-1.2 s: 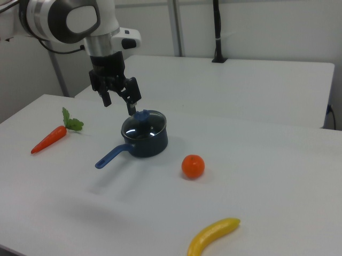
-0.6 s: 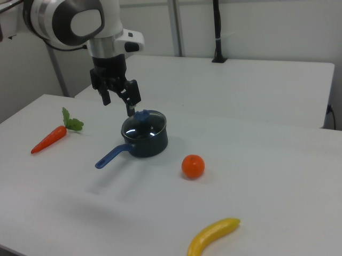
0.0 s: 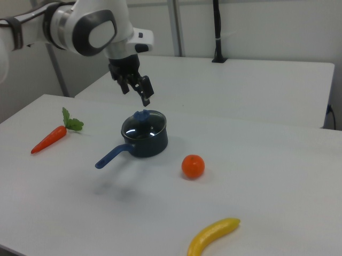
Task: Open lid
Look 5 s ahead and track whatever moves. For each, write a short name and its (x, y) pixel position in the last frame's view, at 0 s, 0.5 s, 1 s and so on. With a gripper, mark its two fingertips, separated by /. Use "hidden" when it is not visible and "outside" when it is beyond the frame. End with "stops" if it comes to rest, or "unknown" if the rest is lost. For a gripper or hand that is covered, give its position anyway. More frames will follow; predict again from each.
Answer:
glass lid with blue knob: (144, 124) (144, 124) (144, 124) (144, 124) (144, 124) (144, 124) (143, 124) (141, 124) (146, 132) (153, 147) (160, 168)
gripper: (146, 104)/(127, 93) (146, 104)/(139, 87) (139, 110)/(136, 93) (143, 114)/(140, 99) (144, 121)/(141, 106) (142, 123)/(139, 110) (142, 123)/(140, 112) (140, 123)/(138, 113) (141, 119)/(137, 110) (158, 141)/(150, 132) (160, 172)/(149, 163)

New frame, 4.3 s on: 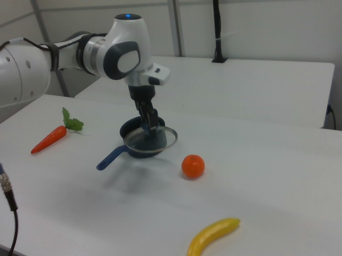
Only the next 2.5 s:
glass lid with blue knob: (151, 139) (158, 160) (165, 182) (169, 194) (171, 195) (173, 197)
gripper: (152, 133)/(146, 124) (161, 162)/(151, 152) (167, 183)/(156, 174) (175, 190)/(164, 181) (176, 192)/(164, 182) (177, 190)/(163, 179)

